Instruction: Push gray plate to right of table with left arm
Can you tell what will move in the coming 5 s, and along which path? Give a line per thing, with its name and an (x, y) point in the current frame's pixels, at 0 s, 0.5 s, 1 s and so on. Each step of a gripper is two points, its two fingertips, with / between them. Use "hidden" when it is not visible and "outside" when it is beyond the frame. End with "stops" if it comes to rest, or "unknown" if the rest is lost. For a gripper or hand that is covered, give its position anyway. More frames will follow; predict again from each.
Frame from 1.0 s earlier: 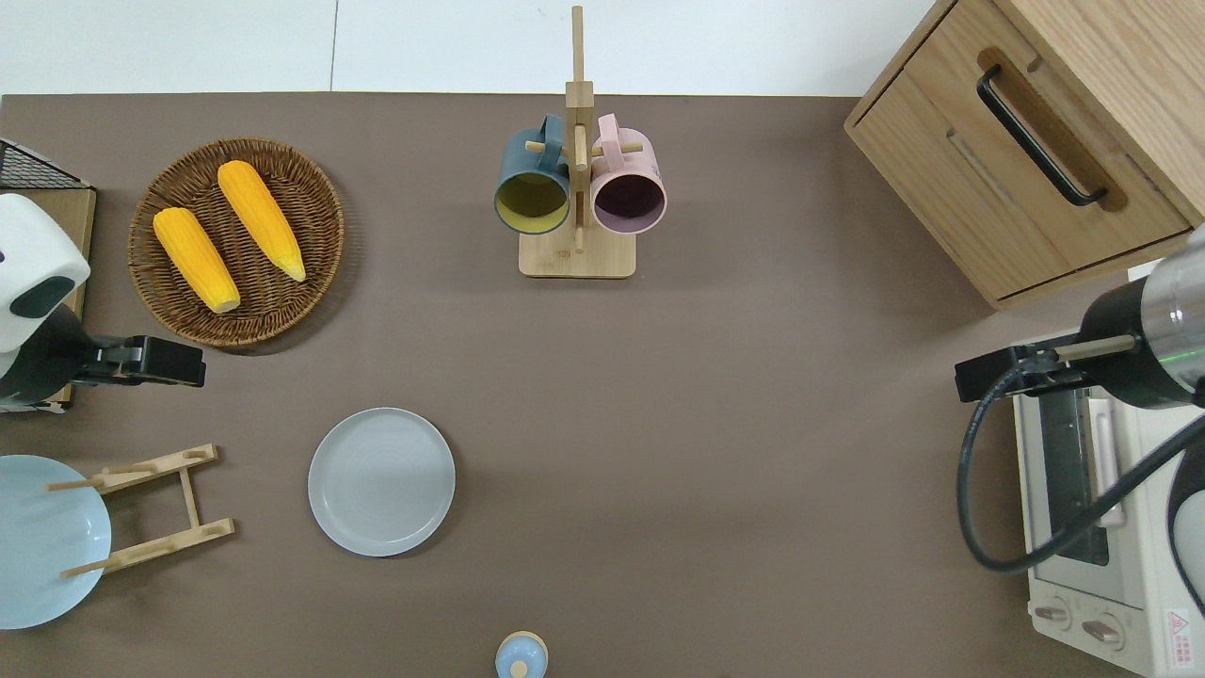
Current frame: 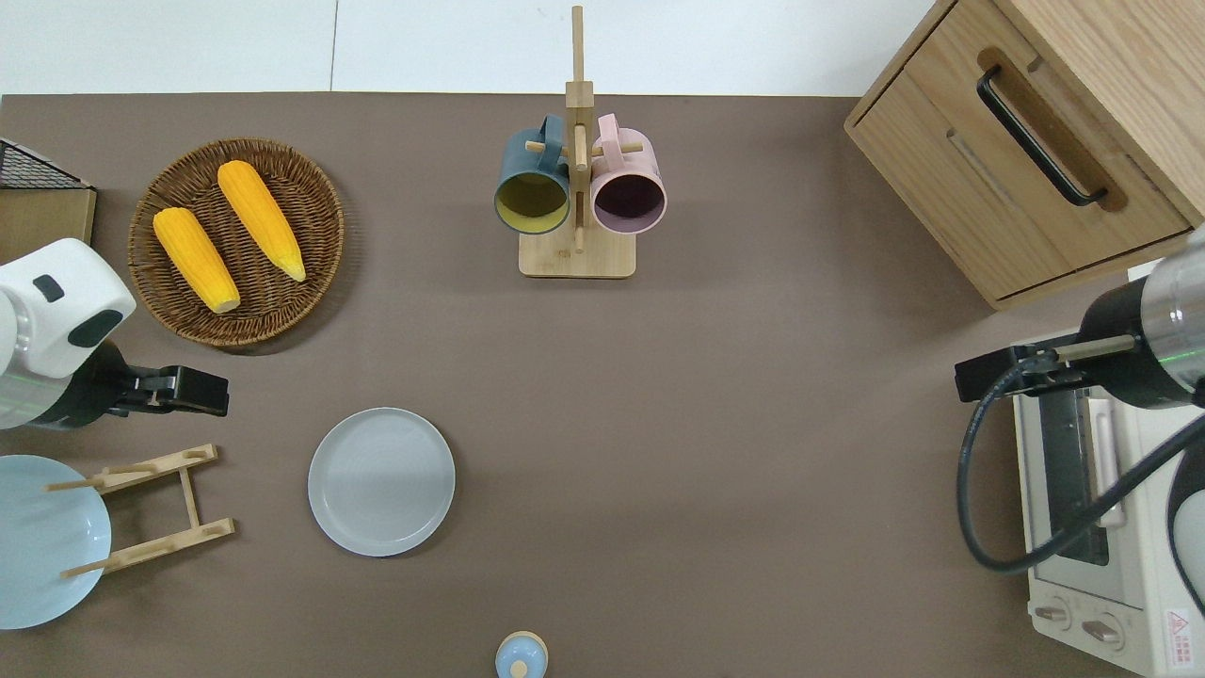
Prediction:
gray plate: (382, 482) (382, 482) (382, 482) (382, 482) (382, 482) (382, 482) (383, 482) (386, 480) (392, 480) (425, 475) (524, 469)
left gripper: (228, 390)/(226, 403) (261, 424)/(259, 438) (292, 454)/(292, 467) (314, 473)/(314, 484) (342, 479)/(342, 491) (358, 480)/(358, 492) (353, 480)/(353, 492) (345, 480)/(345, 491) (351, 478)/(351, 489) (386, 477)/(386, 488) (494, 473)/(495, 484)

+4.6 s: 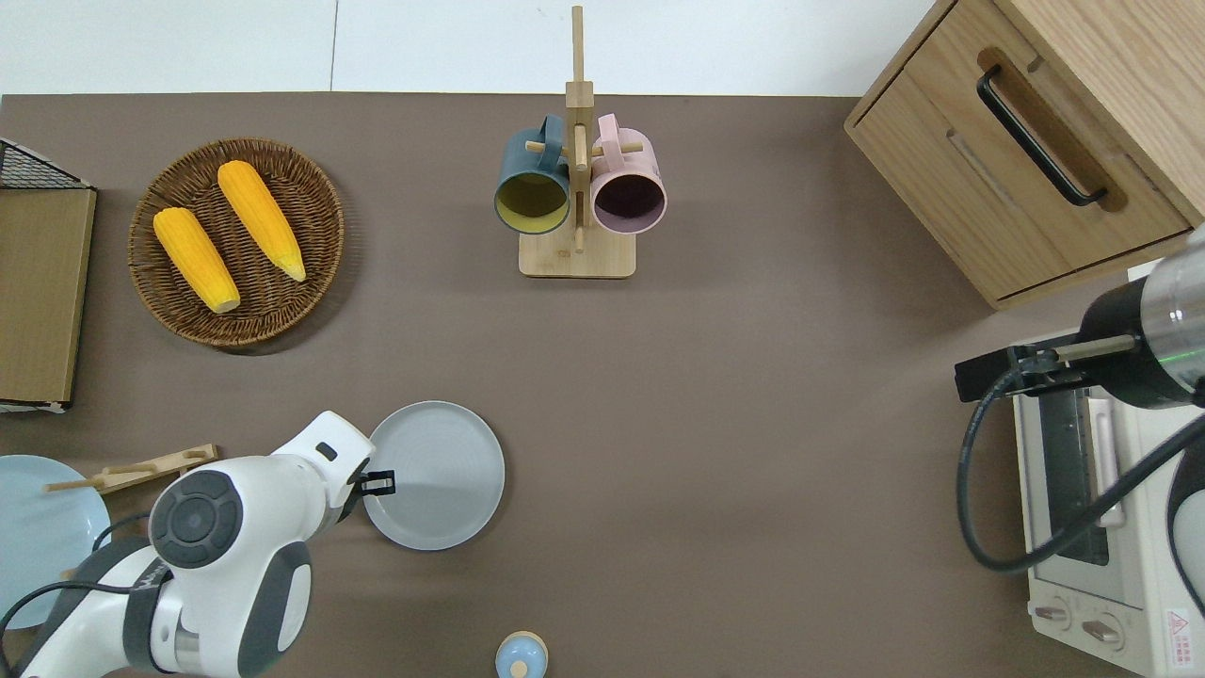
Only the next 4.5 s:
gray plate: (431, 475) (548, 468) (664, 460) (720, 455) (746, 456) (782, 464) (795, 467) stops
left gripper: (394, 476)/(394, 488) (519, 472)/(521, 483) (644, 468)/(648, 479) (702, 464)/(707, 476) (728, 466)/(733, 477) (767, 475)/(772, 485) (780, 472)/(786, 483) (718, 457)/(724, 469) (585, 434)/(588, 447) (452, 412)/(453, 426)

